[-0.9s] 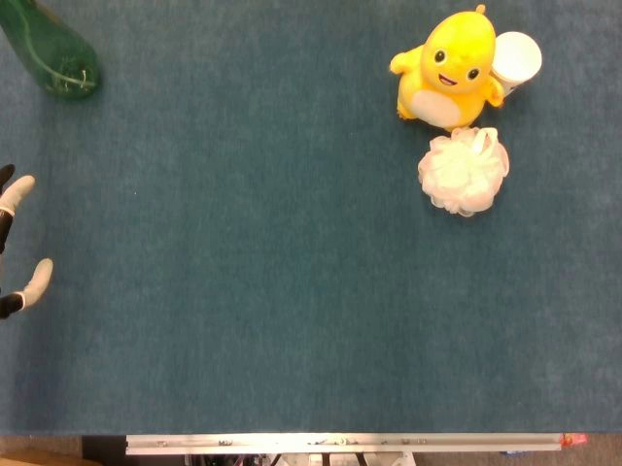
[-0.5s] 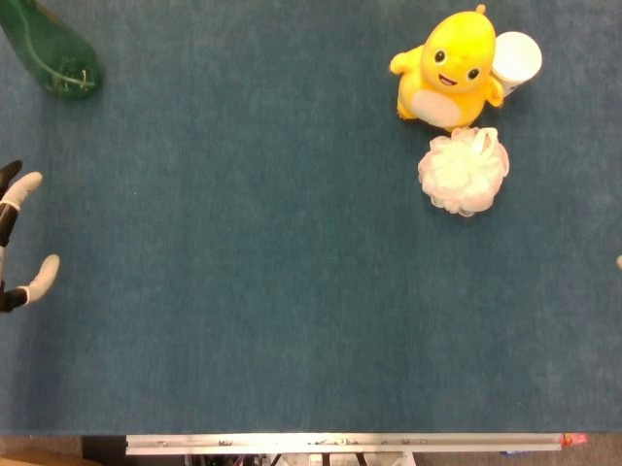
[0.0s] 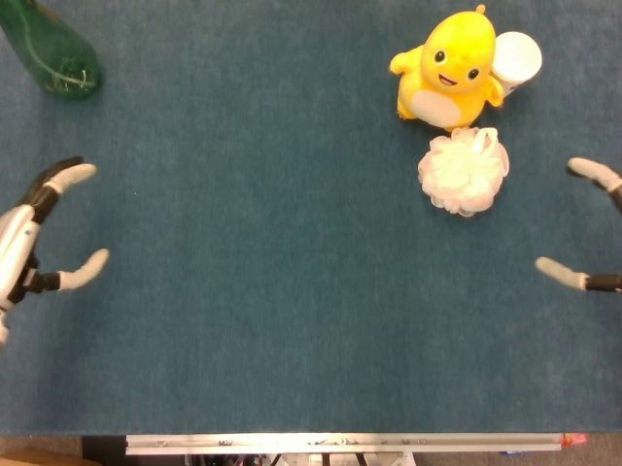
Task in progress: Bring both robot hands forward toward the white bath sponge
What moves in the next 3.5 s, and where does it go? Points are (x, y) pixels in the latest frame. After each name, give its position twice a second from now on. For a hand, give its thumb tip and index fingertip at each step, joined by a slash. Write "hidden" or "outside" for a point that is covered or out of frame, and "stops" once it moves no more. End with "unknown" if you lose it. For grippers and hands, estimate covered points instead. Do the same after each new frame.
left robot hand: (105, 252)/(93, 169) (174, 244)/(173, 168) (201, 244)/(201, 178) (225, 254)/(227, 191) (243, 262)/(245, 200) (253, 264)/(255, 202) (259, 265)/(262, 204) (260, 266)/(263, 205)
right robot hand: (538, 262)/(571, 163) (465, 262)/(485, 175) (413, 263)/(428, 187) (374, 263)/(388, 195) (364, 264)/(379, 199) (359, 266)/(374, 202) (356, 268)/(371, 204) (356, 269)/(370, 205)

